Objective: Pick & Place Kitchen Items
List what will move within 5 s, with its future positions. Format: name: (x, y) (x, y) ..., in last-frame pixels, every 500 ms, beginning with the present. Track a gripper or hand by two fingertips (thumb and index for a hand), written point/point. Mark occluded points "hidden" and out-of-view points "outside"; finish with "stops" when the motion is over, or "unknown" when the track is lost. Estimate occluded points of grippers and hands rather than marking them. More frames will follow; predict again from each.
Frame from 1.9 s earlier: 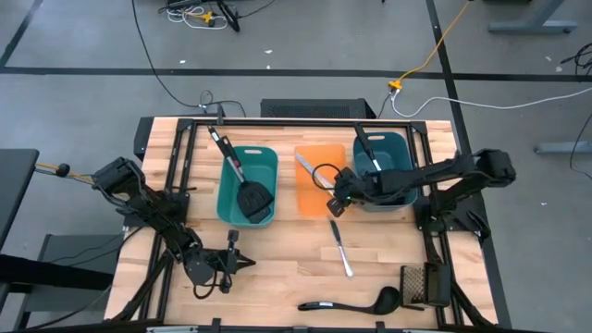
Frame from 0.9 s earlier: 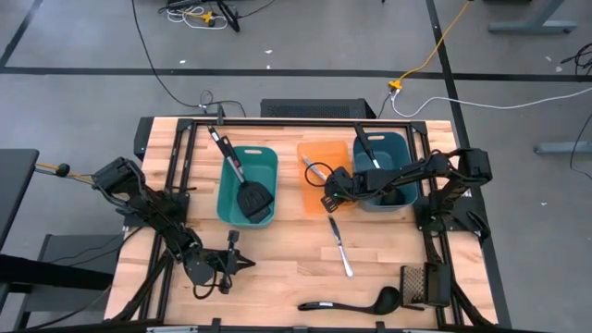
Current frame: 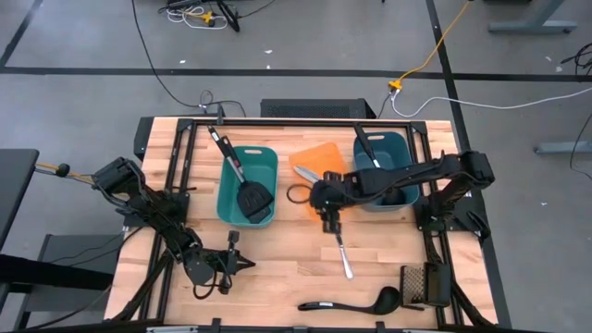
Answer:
robot's left gripper: (256, 265)/(256, 266) (256, 266)/(255, 267) (255, 266)/(255, 267) (255, 266)/(255, 267) (256, 266)/(255, 267) (256, 266)/(255, 267) (256, 266)/(255, 267) (255, 268)/(255, 269) (255, 268)/(255, 269) (257, 270)/(257, 271) (268, 288)/(268, 288)
robot's right gripper: (318, 213)/(318, 201) (334, 218)/(332, 205) (333, 215)/(331, 204) (323, 212)/(323, 209) (317, 214)/(317, 213) (318, 214)/(318, 210) (319, 230)/(322, 219) (336, 264)/(343, 255) (339, 262)/(347, 253) (343, 268)/(350, 257) (344, 263)/(344, 262)

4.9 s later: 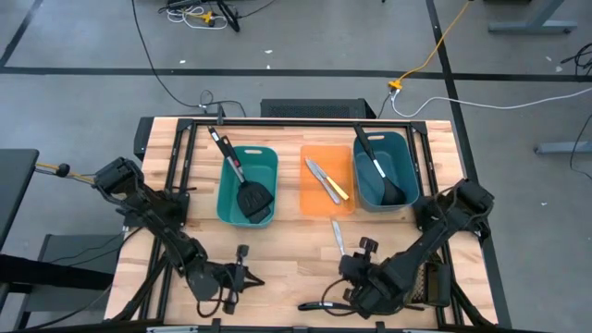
black ladle: (357, 303) (357, 303) (357, 303) (357, 303) (357, 303) (359, 306) (362, 314) (359, 312) (342, 302) (315, 261) (284, 200)
robot's left gripper: (265, 283)/(264, 284) (294, 303)/(293, 306) (318, 299)/(315, 312) (321, 297)/(317, 312) (317, 300)/(313, 315) (320, 302)/(317, 316) (320, 299)/(317, 310) (319, 297)/(317, 304) (301, 288)/(299, 295) (263, 246)/(261, 255) (231, 185)/(231, 193)
robot's right gripper: (343, 266)/(345, 261) (344, 266)/(344, 266) (363, 254)/(363, 254) (368, 230)/(368, 230) (365, 223)/(365, 223) stops

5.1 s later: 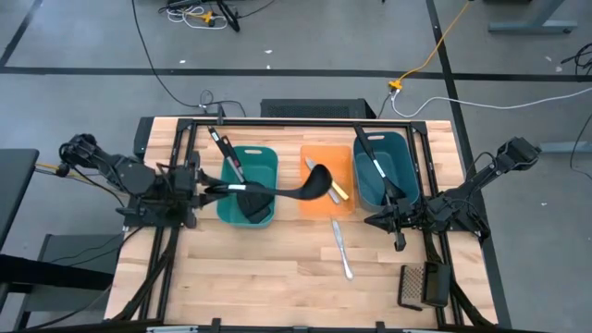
black ladle: (278, 188) (277, 183) (307, 165) (329, 155) (316, 180) (313, 181) (313, 181) (311, 180) (311, 180) (312, 180) (317, 182)
robot's left gripper: (229, 185)/(229, 193) (234, 187)/(236, 194) (254, 163)/(255, 170) (298, 141)/(298, 145) (319, 142)/(319, 142) (318, 148)/(318, 148) (315, 175)/(316, 184) (314, 192)/(319, 203) (306, 191)/(313, 202) (301, 204)/(308, 216) (301, 207)/(307, 218)

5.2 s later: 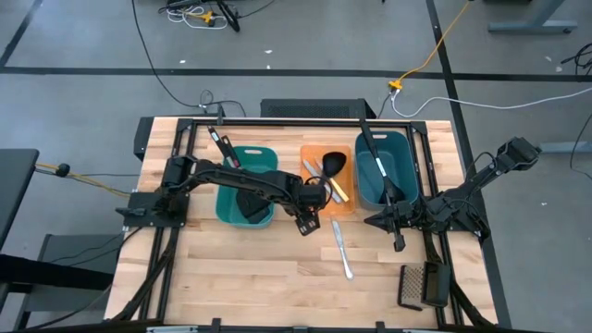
black ladle: (323, 184) (322, 181) (322, 181) (327, 185) (330, 186) (332, 187) (335, 188) (333, 187) (332, 186) stops
silver knife: (323, 181) (323, 181) (323, 181) (326, 183) (328, 183) (332, 186) (337, 191) stops
yellow-handled knife: (331, 181) (331, 181) (331, 181) (334, 185) (336, 187) (340, 190) stops
blue plastic bin: (387, 170) (387, 170) (387, 170) (389, 170) (390, 170) (394, 171) (400, 171) stops
black serving spoon with steel shaft: (381, 166) (381, 166) (381, 166) (384, 166) (385, 166) (391, 166) (399, 166) stops
robot's left gripper: (301, 206)/(307, 218) (298, 204)/(304, 216) (297, 200)/(302, 212) (298, 202)/(301, 209) (302, 202)/(305, 212) (301, 203)/(304, 210) (300, 202)/(302, 208) (300, 197)/(302, 203) (300, 189)/(302, 195) (300, 186)/(303, 197) (314, 189)/(315, 196)

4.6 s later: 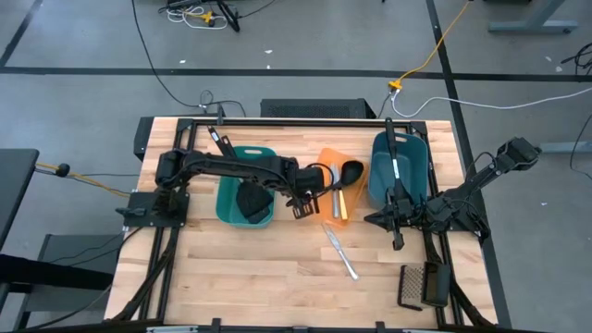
black ladle: (330, 186) (328, 185) (326, 184) (325, 182) (325, 181) (326, 177) (328, 157) (343, 143) (350, 138) (354, 139) (361, 145)
human hand: outside outside outside outside outside outside outside outside (304, 320)/(316, 330) (322, 316)/(336, 330) (347, 319)/(356, 330)
robot's left gripper: (302, 185)/(305, 196) (315, 190)/(316, 198) (321, 183)/(322, 197) (318, 184)/(319, 195) (317, 185)/(317, 192) (314, 186)/(314, 187) (313, 164)/(313, 166) (315, 137)/(314, 139) (328, 130)/(327, 131) (343, 127)/(341, 128) (357, 125)/(355, 125)
robot's right gripper: (364, 220)/(364, 219) (364, 219)/(364, 219) (363, 217)/(363, 216) (363, 217)/(363, 217) (363, 217)/(363, 216) (363, 217)/(363, 216) (363, 217)/(363, 216) (367, 225)/(367, 225) (373, 216)/(373, 215) (377, 211)/(377, 210) (377, 207)/(377, 206)

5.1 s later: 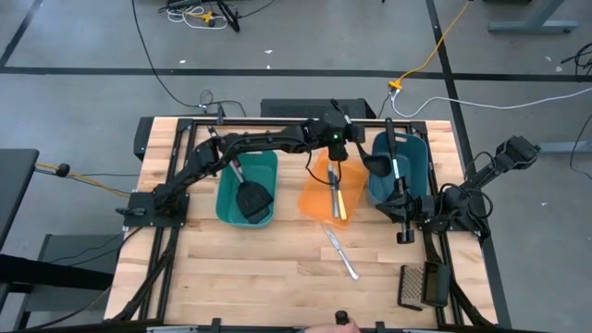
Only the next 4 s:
black ladle: (363, 146) (368, 158) (366, 165) (366, 171) (365, 177) (365, 180) stops
blue plastic bin: (399, 172) (399, 172) (393, 173) (392, 177) (392, 181) stops
black serving spoon with steel shaft: (396, 166) (396, 166) (391, 167) (390, 171) (390, 175) stops
robot's left gripper: (360, 128)/(358, 128) (367, 141)/(365, 141) (366, 146)/(364, 146) (368, 162)/(367, 162) (369, 165)/(367, 165) (372, 165)/(369, 164) (370, 170)/(366, 169) (374, 166)/(373, 166) (374, 165)/(373, 165)

